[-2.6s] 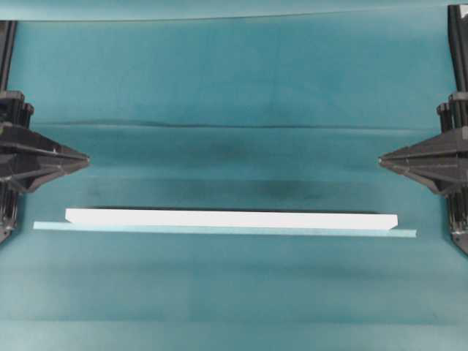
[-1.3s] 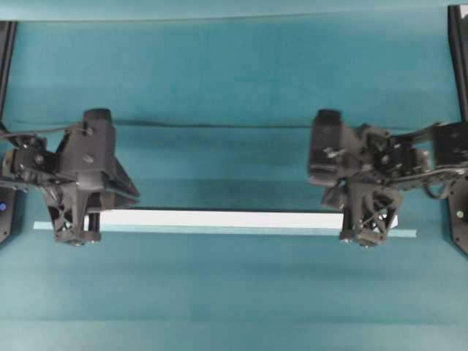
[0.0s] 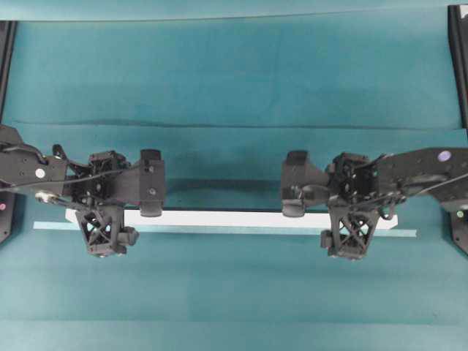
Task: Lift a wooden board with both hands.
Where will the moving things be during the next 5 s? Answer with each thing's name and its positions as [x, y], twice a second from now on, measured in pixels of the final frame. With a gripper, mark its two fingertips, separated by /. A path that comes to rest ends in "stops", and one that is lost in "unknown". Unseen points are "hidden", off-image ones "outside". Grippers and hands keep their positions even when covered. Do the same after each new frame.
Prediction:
long white board: [231, 219] [231, 219] [231, 219] [231, 218] [232, 217] [232, 214] [233, 204] [237, 194] [241, 175] [242, 153] [242, 132]
left gripper: [137, 197]/[137, 235] [136, 199]/[136, 234] [135, 203]/[135, 231] [136, 205]/[136, 227] [136, 206]/[136, 224] [135, 206]/[135, 219] [128, 196]/[128, 211] [123, 185]/[123, 201] [115, 162]/[116, 181] [102, 137]/[104, 159] [89, 116]/[91, 141]
right gripper: [324, 200]/[322, 238] [319, 202]/[317, 239] [315, 207]/[313, 233] [315, 208]/[313, 230] [316, 209]/[314, 227] [317, 207]/[315, 221] [322, 196]/[321, 211] [330, 185]/[329, 201] [339, 165]/[338, 185] [345, 141]/[344, 165] [350, 118]/[349, 145]

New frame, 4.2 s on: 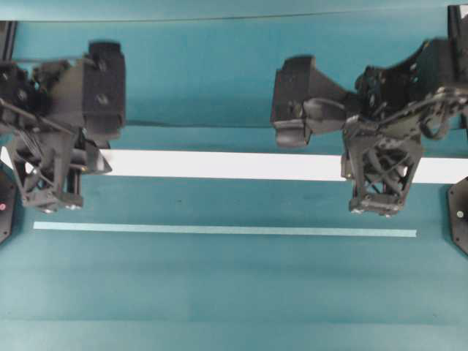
long white board: [241, 165] [242, 144] [243, 124] [244, 122] [244, 122] [238, 143] [234, 169] [232, 188] [232, 199] [233, 208] [233, 215]
left gripper: [110, 150]/[111, 170] [97, 128]/[98, 151] [83, 107]/[86, 133] [88, 105]/[91, 132] [91, 105]/[94, 132] [107, 126]/[109, 149] [124, 158]/[124, 176] [134, 179]/[134, 195] [140, 191]/[140, 206] [145, 200]/[145, 213] [147, 205]/[147, 218]
right gripper: [342, 155]/[341, 176] [347, 132]/[346, 156] [352, 108]/[351, 136] [351, 106]/[350, 134] [350, 106]/[349, 135] [335, 131]/[334, 154] [319, 159]/[318, 177] [309, 179]/[309, 196] [302, 193]/[302, 209] [299, 203]/[298, 218] [297, 211]/[296, 226]

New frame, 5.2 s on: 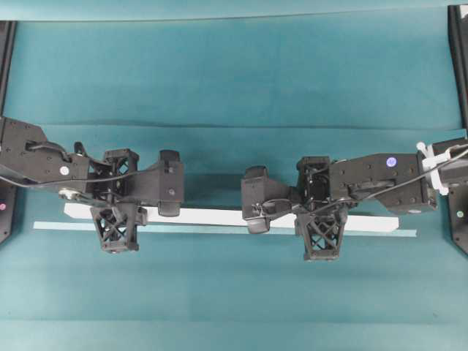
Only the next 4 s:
left gripper: [147, 207]/[147, 220] [149, 208]/[149, 221] [150, 209]/[150, 222] [149, 211]/[149, 224] [148, 209]/[148, 226] [147, 204]/[147, 233] [146, 198]/[146, 237] [146, 181]/[145, 225] [134, 167]/[130, 214]
right gripper: [296, 214]/[295, 229] [297, 215]/[296, 229] [298, 214]/[297, 228] [298, 213]/[297, 227] [298, 211]/[297, 230] [298, 206]/[297, 236] [298, 201]/[296, 241] [300, 182]/[298, 227] [303, 151]/[302, 197]

